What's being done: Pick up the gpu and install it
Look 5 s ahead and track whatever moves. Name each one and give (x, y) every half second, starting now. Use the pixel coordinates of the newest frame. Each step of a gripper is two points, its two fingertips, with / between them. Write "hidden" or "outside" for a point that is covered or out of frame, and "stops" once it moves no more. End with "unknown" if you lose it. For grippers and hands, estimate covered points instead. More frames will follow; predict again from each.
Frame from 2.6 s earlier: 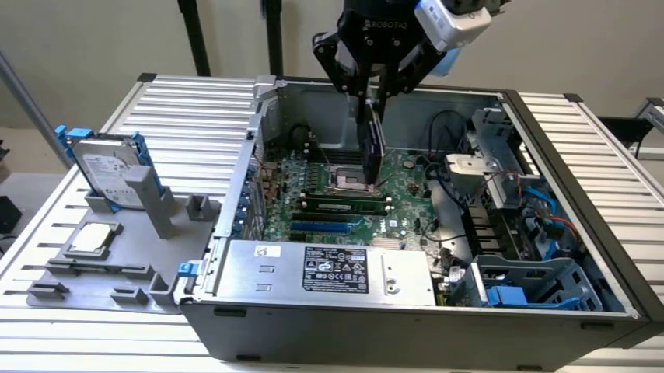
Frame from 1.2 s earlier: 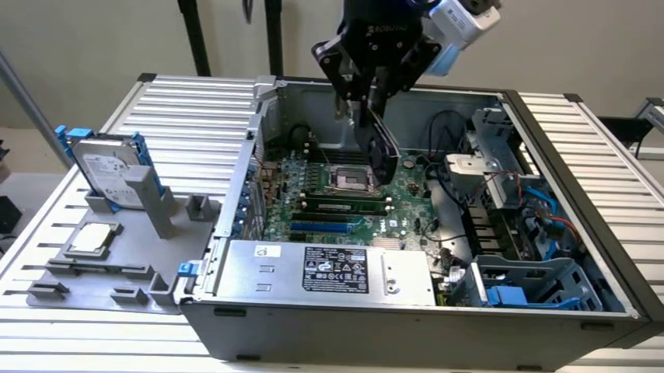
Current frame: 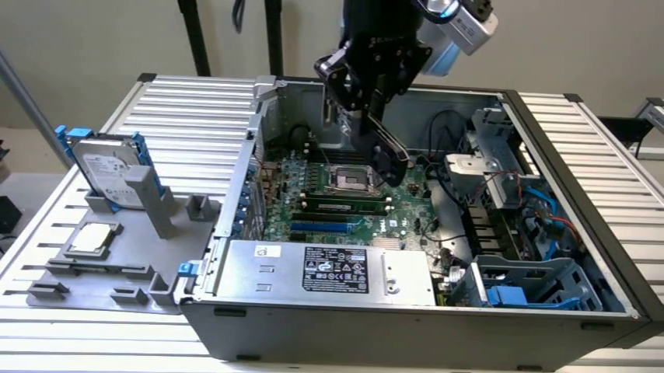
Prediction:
graphics card: (367, 141) (365, 142) (364, 142) (362, 144) (360, 145) (358, 148) (356, 150) (355, 153) (354, 157) (353, 161) (353, 165)
gripper: (371, 128)/(360, 132) (370, 130)/(360, 135) (369, 132)/(359, 138) (368, 135)/(359, 141) (367, 138)/(359, 144) (365, 141)/(359, 148) (363, 144)/(359, 152) (362, 147)/(359, 155) (361, 150)/(359, 159) (360, 154)/(359, 162) (358, 158)/(358, 167)

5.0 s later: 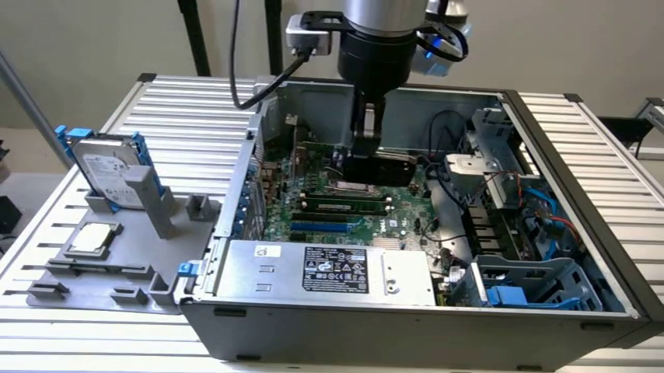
graphics card: (353, 165) (345, 170) (338, 175) (330, 181) (324, 186) (323, 188) (323, 188) (322, 188) (322, 191) stops
gripper: (358, 158)/(358, 167) (353, 163)/(354, 172) (344, 168)/(345, 177) (336, 175)/(336, 184) (329, 181)/(329, 190) (329, 181)/(329, 190) (329, 181)/(329, 190) (329, 181)/(329, 190) (327, 182)/(327, 192) (326, 186)/(326, 195) (326, 190)/(326, 199)

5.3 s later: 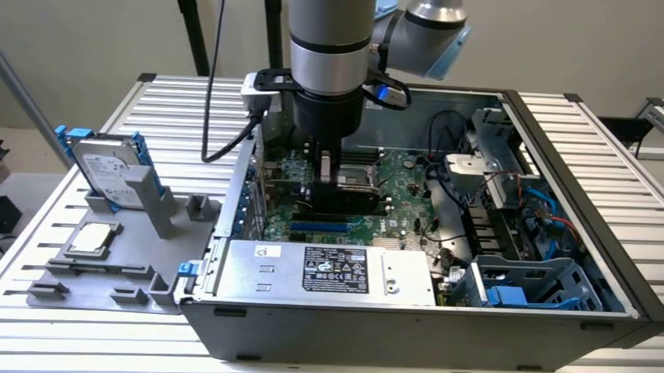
graphics card: (320, 197) (318, 201) (316, 203) (316, 205) (316, 206) stops
gripper: (326, 191)/(325, 200) (325, 196)/(324, 205) (323, 199)/(323, 208) (322, 200)/(322, 209) stops

